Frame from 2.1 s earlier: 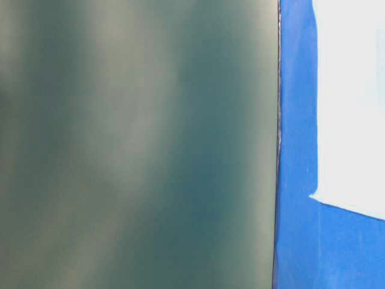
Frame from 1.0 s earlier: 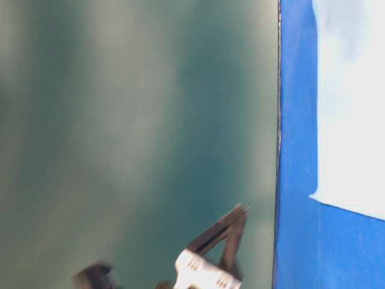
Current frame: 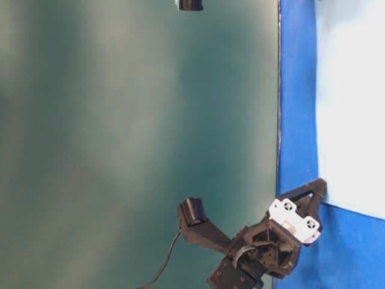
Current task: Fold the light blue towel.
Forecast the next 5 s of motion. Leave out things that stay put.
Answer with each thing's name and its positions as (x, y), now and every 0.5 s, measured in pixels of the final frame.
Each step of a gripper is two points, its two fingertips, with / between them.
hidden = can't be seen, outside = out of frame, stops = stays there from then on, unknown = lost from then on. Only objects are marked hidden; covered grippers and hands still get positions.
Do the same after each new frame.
light blue towel: (356, 99) (354, 99) (353, 97) (352, 94) (366, 99) (374, 99) stops
left gripper: (321, 179)/(325, 183) (318, 183)/(322, 187) (319, 187)/(324, 191) (321, 191)/(326, 196) (371, 200)/(379, 206) (384, 204)/(384, 210) (376, 201)/(384, 212) (360, 196)/(384, 216) (334, 190)/(364, 198) (343, 180)/(370, 184) (366, 178)/(384, 181)

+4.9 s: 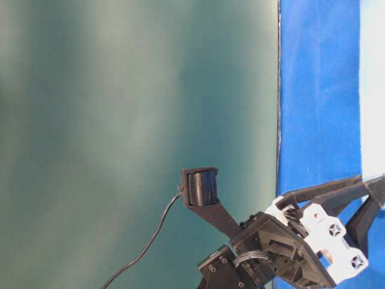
light blue towel: (374, 99) (374, 99) (336, 108) (306, 105) (282, 79) (270, 46) (268, 22) (290, 5) (342, 23) (358, 74) (358, 78)
left gripper: (363, 178)/(384, 179) (379, 181)/(384, 185) (294, 196)/(298, 201) (245, 190)/(250, 196) (220, 119)/(226, 125) (206, 22)/(211, 26) (211, 0)/(215, 0) outside outside (372, 75)/(384, 82) (359, 94)/(382, 105)
right gripper: outside outside outside outside (199, 11)/(203, 8) (197, 69)/(200, 66) (200, 56)/(204, 53) (205, 18)/(208, 15) outside (275, 126)/(280, 123) (272, 129)/(279, 126)

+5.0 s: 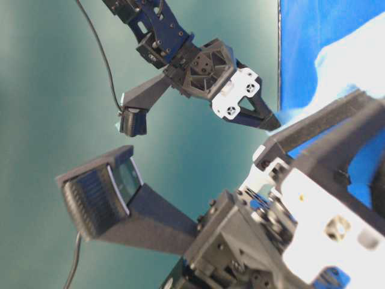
light blue towel: (358, 77) (356, 102) (356, 102) (356, 102) (356, 102) (356, 102) (356, 102) (356, 102) (352, 102) (344, 103) (334, 104)
left gripper: (362, 93)/(384, 104) (281, 134)/(309, 147) (160, 263)/(172, 269) outside outside outside (298, 163)/(305, 168) (330, 150)/(336, 154) (321, 149)/(326, 153) (298, 145)/(302, 150) (277, 145)/(281, 150)
right gripper: (274, 129)/(280, 126) (233, 122)/(239, 118) (190, 28)/(194, 25) outside outside outside (297, 55)/(302, 50) (325, 74)/(329, 70) (319, 75)/(323, 72) (305, 68)/(308, 64) (283, 67)/(287, 64)

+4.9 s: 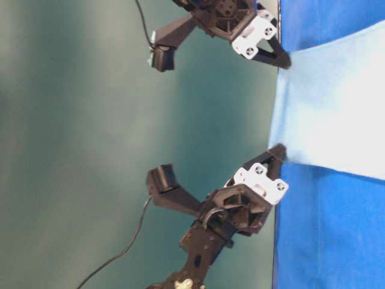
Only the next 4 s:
light blue towel: (337, 104) (322, 107) (346, 98) (363, 98) stops
left gripper: (281, 144)/(285, 148) (258, 153)/(263, 158) (317, 157)/(324, 161) (371, 166)/(378, 171) (371, 175)/(384, 184) (291, 196)/(314, 210) outside outside outside
right gripper: (287, 68)/(291, 64) (262, 63)/(266, 59) (309, 39)/(314, 35) (371, 26)/(373, 22) (384, 26)/(384, 19) (291, 11)/(296, 6) outside outside outside

